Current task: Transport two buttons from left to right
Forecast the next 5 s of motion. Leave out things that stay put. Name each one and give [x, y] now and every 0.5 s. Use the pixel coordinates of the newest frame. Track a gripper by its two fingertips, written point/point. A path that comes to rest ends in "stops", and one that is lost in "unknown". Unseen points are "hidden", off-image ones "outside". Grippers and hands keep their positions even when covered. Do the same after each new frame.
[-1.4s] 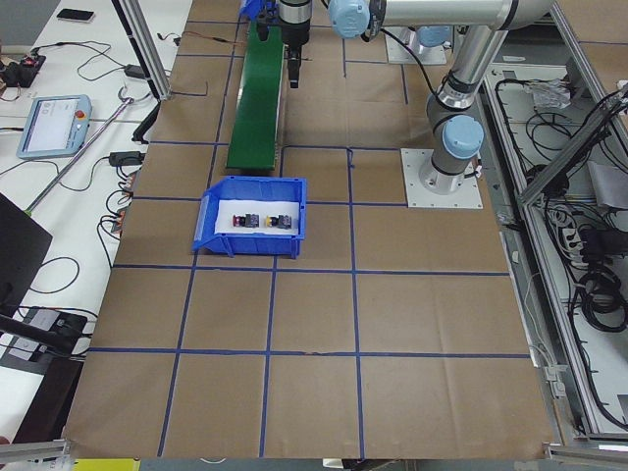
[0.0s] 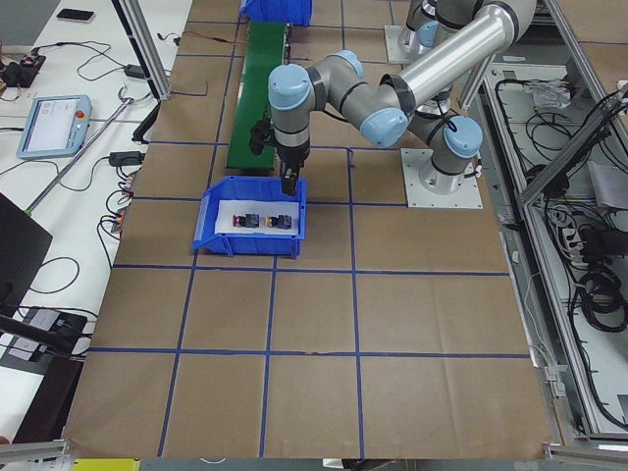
yellow-capped push button: [279, 222] [279, 222] [279, 222] [279, 222] [279, 222] [279, 222] [279, 222] [278, 222] [277, 223] [271, 213] [260, 190]
robot's left gripper: [292, 195]/[299, 169] [289, 214]/[295, 189] [286, 224]/[291, 199] [283, 224]/[287, 199] [280, 231]/[283, 206] [279, 232]/[282, 207] [278, 231]/[280, 207] [277, 234]/[279, 210] [275, 231]/[277, 218] [267, 223]/[269, 212] [257, 199]/[259, 187]

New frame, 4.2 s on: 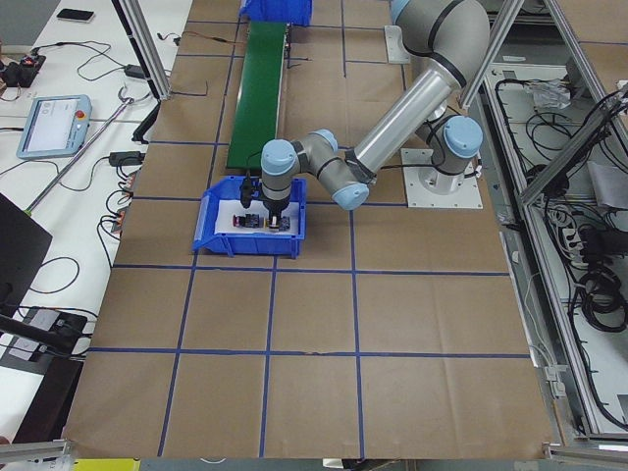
yellow-capped push button: [277, 223] [268, 206] [252, 171] [247, 149] [249, 140] [252, 130] [254, 129] [254, 126] [255, 121] hidden hidden
robot's left gripper: [274, 229]/[275, 219] [265, 215]/[266, 204] [249, 181]/[252, 170] [243, 129]/[246, 120] [242, 121]/[245, 113] [249, 131]/[252, 124] [251, 134]/[253, 126] [245, 129]/[250, 111] [245, 108]/[251, 89] [235, 132]/[239, 111] [234, 174]/[240, 150]

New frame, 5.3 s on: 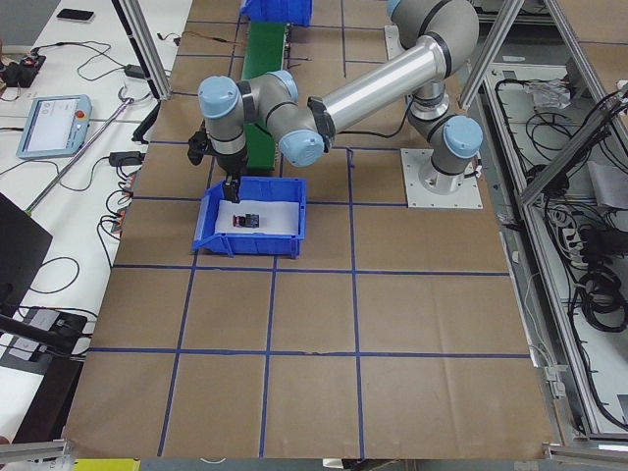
yellow-capped push button: hidden hidden [257, 99] [258, 95] [259, 91] [259, 88] [260, 84] hidden hidden hidden hidden
red-capped push button: [245, 221] [245, 221] [245, 221] [245, 221] [245, 222] [244, 219] [242, 210] [239, 192] [236, 168] [237, 138] [240, 132]
robot's left gripper: [237, 202]/[243, 176] [236, 217]/[242, 191] [240, 223]/[245, 199] [244, 230]/[249, 206] [244, 234]/[248, 212] [243, 230]/[245, 219] [239, 220]/[242, 210] [239, 202]/[242, 191] [235, 179]/[238, 168] [235, 145]/[237, 136] [240, 129]/[242, 121]
robot's right gripper: outside outside outside outside outside outside outside outside outside [285, 2]/outside [282, 7]/outside

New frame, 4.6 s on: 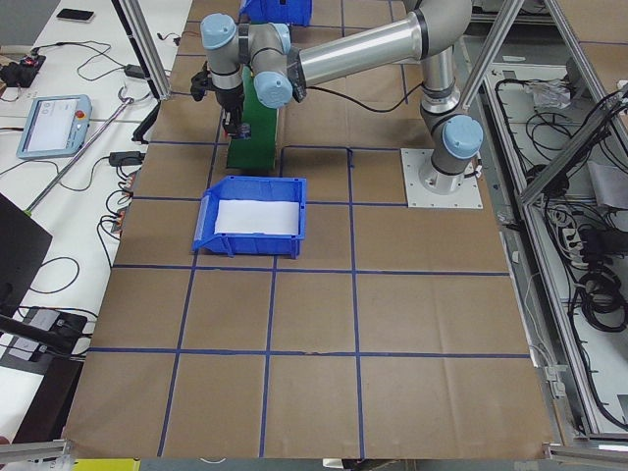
yellow-capped push button: hidden hidden hidden hidden hidden hidden hidden [264, 48] [265, 45] [264, 37] [262, 27]
red-capped push button: [237, 131] [241, 132] [244, 134] [247, 135] [249, 135] [250, 132] [251, 127] [251, 123] [252, 119] [252, 114] [252, 109]
robot's left gripper: [236, 139]/[239, 130] [241, 129]/[244, 121] [243, 137]/[245, 129] [247, 142]/[248, 134] [246, 143]/[249, 128] [245, 130]/[249, 111] [260, 106]/[264, 86] [282, 87]/[285, 67] [287, 83]/[291, 64] stops
robot's right gripper: [283, 4]/outside [282, 8]/outside [278, 22]/[278, 11] [280, 23]/[280, 12] [279, 25]/[281, 13] [267, 27]/[270, 16] [260, 32]/[264, 21] [261, 38]/[264, 27] [264, 48]/[267, 37] [266, 51]/[268, 43] [261, 28]/[263, 22]

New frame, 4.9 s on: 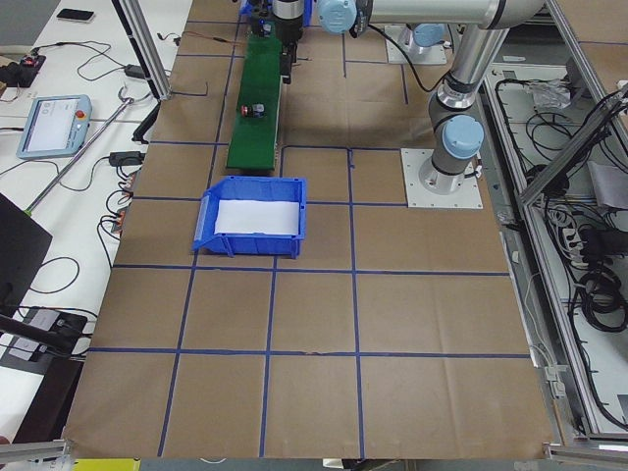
red-capped push button: [252, 110] [253, 106] [253, 102] [254, 97] [254, 93] [255, 89] [256, 85] [257, 81] [257, 77] [257, 73] [258, 69]
robot's right gripper: [262, 35]/[264, 30] outside outside outside [289, 1]/outside [296, 8]/[296, 4] [294, 5]/outside outside outside outside outside

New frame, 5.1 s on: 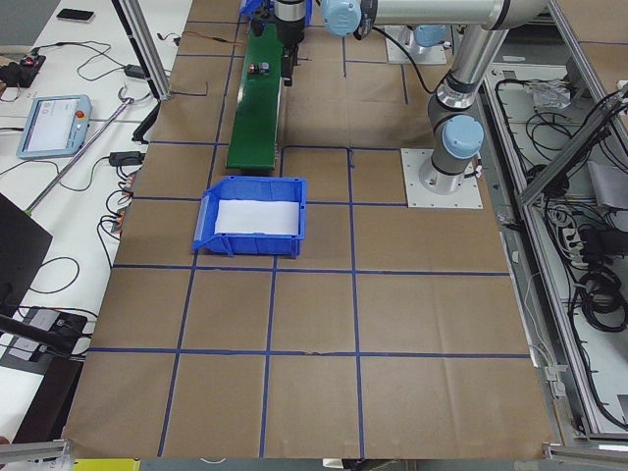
red-capped push button: [258, 69] [259, 65] [259, 62] [260, 58] [261, 54] [261, 50] [262, 47] hidden hidden hidden hidden
robot's right gripper: outside [270, 4]/outside [269, 9]/outside [265, 16]/[266, 4] [261, 30]/[263, 19] [262, 42]/[264, 32] [263, 50]/[265, 40] [262, 45]/[263, 40] [260, 3]/outside outside outside

